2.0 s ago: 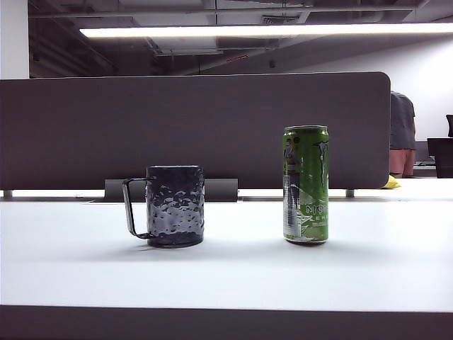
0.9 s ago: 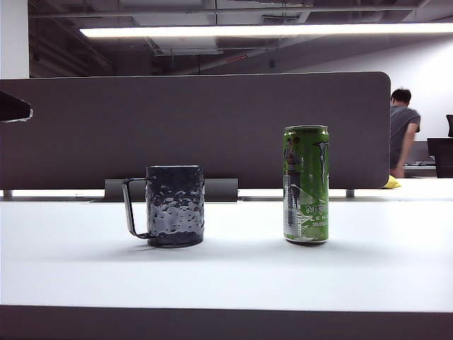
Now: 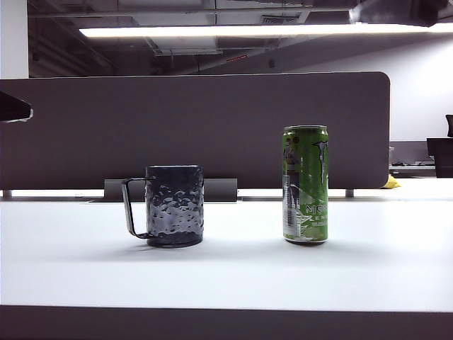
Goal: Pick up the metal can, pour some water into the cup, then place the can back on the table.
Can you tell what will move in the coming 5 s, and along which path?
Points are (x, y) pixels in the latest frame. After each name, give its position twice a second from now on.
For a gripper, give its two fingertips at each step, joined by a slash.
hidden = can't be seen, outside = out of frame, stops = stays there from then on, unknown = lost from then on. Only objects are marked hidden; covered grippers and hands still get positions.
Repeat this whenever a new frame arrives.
robot's right gripper: outside/(349, 22) (276, 141)/(338, 146) (287, 173)/(347, 180) (283, 175)/(341, 184) (280, 177)/(338, 187) (280, 178)/(337, 188) (281, 178)/(336, 188) (288, 177)/(328, 184) stops

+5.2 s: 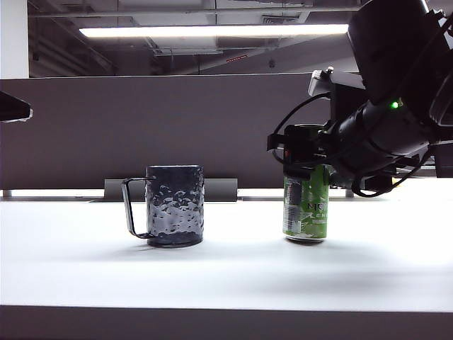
robot's right gripper: (288, 175)/(326, 181) (287, 175)/(326, 180) (285, 167)/(323, 172) (284, 174)/(323, 178) (277, 177)/(331, 182) (279, 165)/(336, 169) (282, 161)/(338, 166) (276, 151)/(330, 159) (268, 144)/(321, 153) (269, 152)/(322, 159) (270, 155)/(323, 162)

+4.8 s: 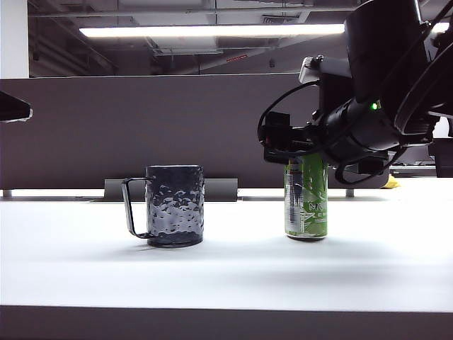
green metal can: (306, 184) (306, 184) (304, 184) (304, 184) (303, 183) (282, 174) (245, 170) (230, 163) (226, 153) (224, 150) (227, 147)
robot's right gripper: (270, 155)/(323, 162) (270, 155)/(323, 162) (276, 156)/(317, 161) (282, 156)/(311, 160) (280, 156)/(309, 159) (264, 143)/(292, 147) (215, 137)/(243, 142) (203, 142)/(230, 144) (197, 129)/(224, 129) (195, 128)/(221, 126) (196, 128)/(221, 125)

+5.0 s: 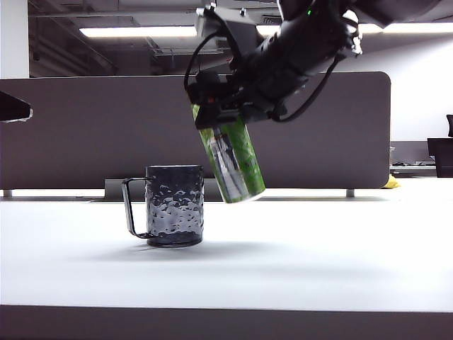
green metal can: (227, 147) (228, 132) (227, 125) (218, 125) (218, 125) (218, 125) (218, 126) (219, 127) (216, 129) (219, 132) (215, 139)
robot's right gripper: (196, 127)/(222, 124) (197, 110)/(223, 107) (195, 104)/(220, 101) (187, 105)/(212, 102) (187, 105)/(212, 102) (186, 105)/(211, 101) (186, 107)/(210, 102) (186, 108)/(210, 102) (183, 110)/(207, 104) (186, 116)/(208, 107) (184, 125)/(206, 115)

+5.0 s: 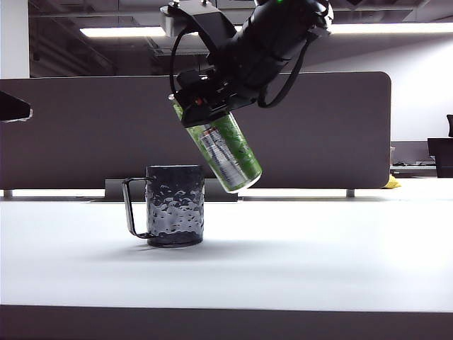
robot's right gripper: (183, 125)/(205, 115) (186, 124)/(207, 114) (184, 125)/(204, 113) (182, 126)/(202, 114) (180, 137)/(199, 124) (181, 136)/(199, 121) (184, 137)/(201, 120) (186, 137)/(202, 120) (187, 139)/(201, 120) (187, 138)/(200, 118) (185, 138)/(197, 117)

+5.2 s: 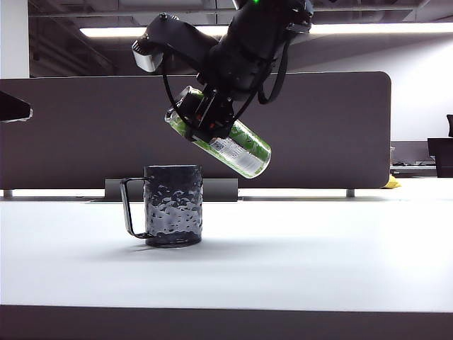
green metal can: (217, 133) (215, 133) (214, 133) (215, 132) (215, 130) (213, 127) (211, 125) (210, 129) stops
robot's right gripper: (187, 138)/(198, 117) (189, 158)/(196, 134) (188, 144)/(195, 120) (189, 144)/(194, 119) (191, 146)/(193, 120) (190, 144)/(190, 117) (188, 143)/(187, 116) (190, 151)/(187, 124) stops

